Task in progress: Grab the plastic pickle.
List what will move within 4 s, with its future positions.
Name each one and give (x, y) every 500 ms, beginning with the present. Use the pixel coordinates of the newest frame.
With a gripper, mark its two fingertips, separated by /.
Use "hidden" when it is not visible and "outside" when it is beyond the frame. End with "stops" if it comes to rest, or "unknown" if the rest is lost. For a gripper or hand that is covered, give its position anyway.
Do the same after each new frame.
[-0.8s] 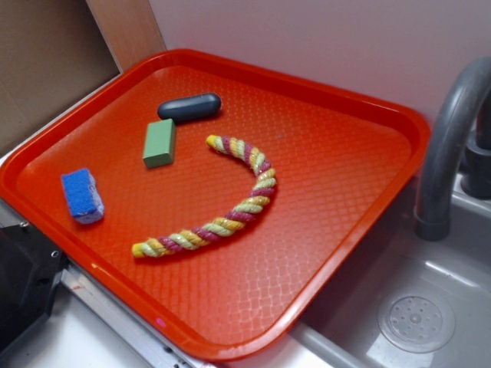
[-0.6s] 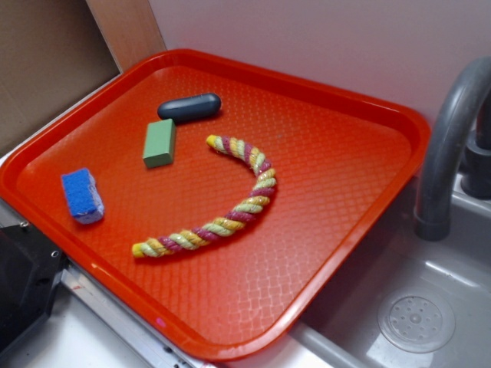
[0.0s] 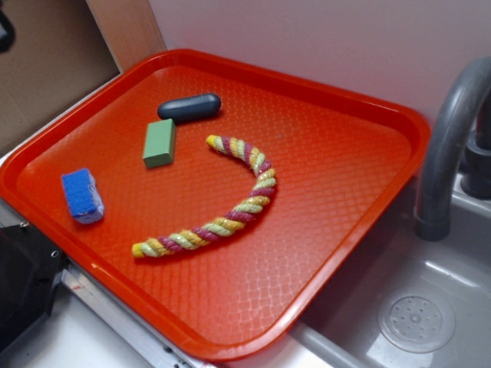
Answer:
dark green plastic pickle: (189, 107) (189, 107) (189, 107) (189, 107) (189, 107) (185, 103) (161, 72) (137, 41) (114, 9)
robot's right gripper: outside/(23, 15) (94, 6)/(113, 37) (165, 36)/(186, 63) (194, 61)/(212, 90) (206, 82)/(219, 111) (212, 89)/(220, 111) (211, 88)/(218, 109) (192, 57)/(201, 78) outside/(160, 3)

